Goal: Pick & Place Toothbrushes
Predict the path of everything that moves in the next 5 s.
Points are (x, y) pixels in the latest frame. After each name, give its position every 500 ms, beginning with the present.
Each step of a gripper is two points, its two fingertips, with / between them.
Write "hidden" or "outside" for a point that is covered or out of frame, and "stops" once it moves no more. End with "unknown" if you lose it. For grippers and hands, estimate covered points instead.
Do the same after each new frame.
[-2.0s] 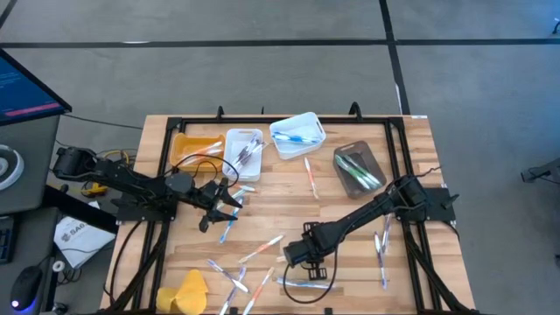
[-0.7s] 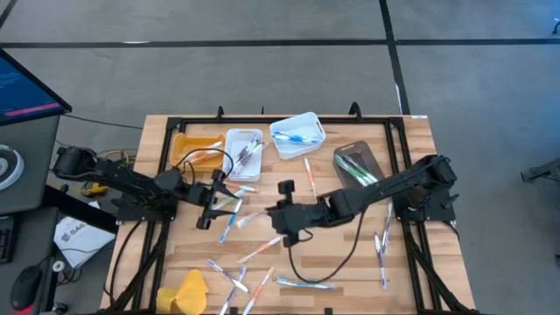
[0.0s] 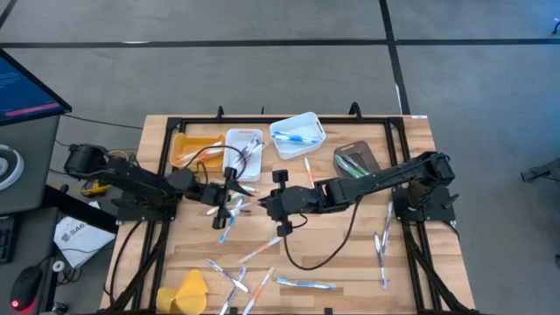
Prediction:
orange toothbrush: (252, 204) (253, 204) (253, 203) (251, 204) (242, 198) (227, 181) (212, 163) (202, 154) (199, 157) stops
robot's left gripper: (254, 197)/(251, 211) (257, 199)/(255, 210) (256, 204)/(256, 205) (257, 206)/(257, 207) (267, 203)/(267, 205) (258, 169)/(258, 170) (220, 129)/(220, 130) (213, 127)/(214, 128) (203, 125)/(203, 126) (203, 142)/(203, 143) (200, 142)/(200, 143)
robot's right gripper: (259, 202)/(259, 201) (260, 202)/(260, 200) (260, 202)/(260, 200) (270, 200)/(271, 187) (310, 212)/(314, 196) (335, 204)/(341, 189) (332, 194)/(339, 181) (324, 189)/(332, 175) (320, 168)/(328, 156) (315, 173)/(323, 160) (312, 177)/(318, 164)

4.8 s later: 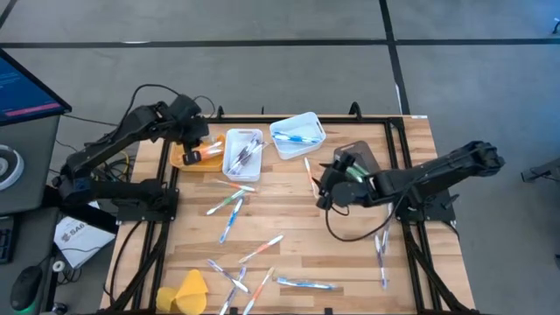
robot's left gripper: (201, 141)/(201, 142) (199, 150)/(199, 151) (197, 152)/(197, 153) (196, 152)/(197, 154) (201, 150)/(202, 152) (203, 151)/(204, 154) (202, 147)/(204, 150) (206, 147)/(209, 151) (208, 153)/(212, 160) (217, 169)/(222, 178) (220, 187)/(224, 197)
robot's right gripper: (313, 177)/(319, 164) (309, 176)/(315, 164) (307, 181)/(313, 168) (307, 181)/(312, 168) (307, 181)/(312, 168) (307, 181)/(312, 168) (307, 182)/(312, 169) stops

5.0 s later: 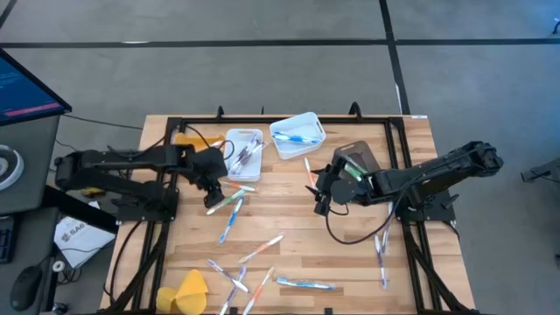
green toothbrush: (226, 202) (226, 202) (226, 202) (226, 202) (226, 201) (225, 200) (225, 198) (227, 205) (233, 211) (252, 209) (266, 207)
orange toothbrush: (235, 185) (235, 185) (235, 185) (235, 185) (235, 185) (235, 185) (235, 185) (238, 190) (240, 195) (244, 190) (248, 189)
robot's left gripper: (220, 187)/(224, 197) (216, 193)/(221, 204) (216, 197)/(220, 207) (218, 199)/(222, 210) (219, 201)/(222, 211) (216, 201)/(218, 209) (217, 204)/(217, 205) (217, 210)/(217, 211) (221, 216)/(221, 217) (243, 212)/(243, 212) (262, 208)/(262, 209)
robot's right gripper: (306, 185)/(311, 172) (306, 185)/(311, 171) (306, 184)/(311, 171) (306, 184)/(311, 171) (306, 184)/(311, 171) (306, 184)/(311, 171) (306, 184)/(311, 171) (302, 189)/(307, 175) (299, 191)/(304, 177) (299, 194)/(303, 180) (292, 203)/(293, 187)

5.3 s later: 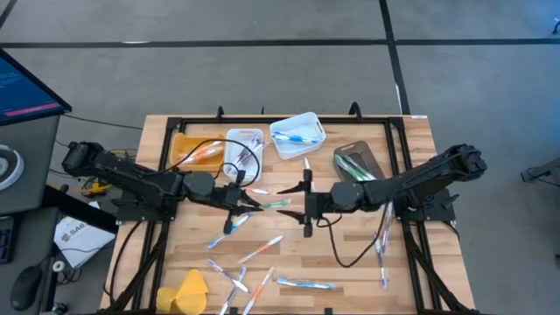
green toothbrush: (266, 207) (271, 208) (274, 212) (279, 214) (296, 214) hidden hidden hidden (353, 171) (354, 173) (355, 175)
robot's left gripper: (264, 208)/(264, 209) (268, 211)/(268, 212) (268, 211)/(268, 212) (269, 208)/(267, 214) (269, 204)/(267, 217) (266, 206)/(264, 219) stops
robot's right gripper: (277, 210)/(277, 194) (266, 218)/(266, 201) (267, 214)/(267, 209) (268, 214)/(268, 212) (275, 211)/(275, 209) (317, 192)/(318, 190) (341, 169)/(342, 167) (359, 155)/(360, 154) (358, 162)/(359, 161) (359, 167)/(360, 166) (361, 169)/(362, 168)

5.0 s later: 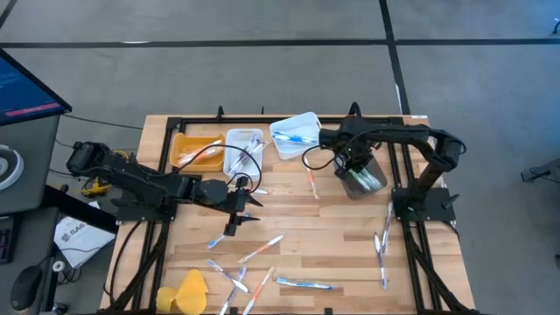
robot's right gripper: (361, 169)/(362, 168) (358, 170)/(360, 169) (357, 171)/(360, 168) (357, 172)/(361, 165) (341, 171)/(343, 166) (321, 183)/(321, 177) (322, 188)/(322, 181) (317, 201)/(316, 194) (296, 210)/(295, 203) (293, 205)/(292, 198) (293, 206)/(292, 199)

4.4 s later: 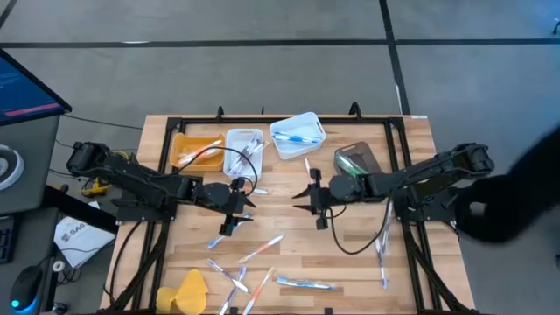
robot's left gripper: (256, 208)/(253, 219) (256, 208)/(253, 220) (255, 208)/(252, 220) (248, 207)/(245, 218) (240, 205)/(236, 216) stops
robot's right gripper: (293, 205)/(292, 198) (293, 206)/(292, 199) (293, 206)/(292, 199) (293, 206)/(292, 199) (293, 207)/(293, 201) (293, 208)/(293, 201) (292, 216)/(291, 209) (274, 233)/(273, 226) (275, 244)/(272, 236) stops

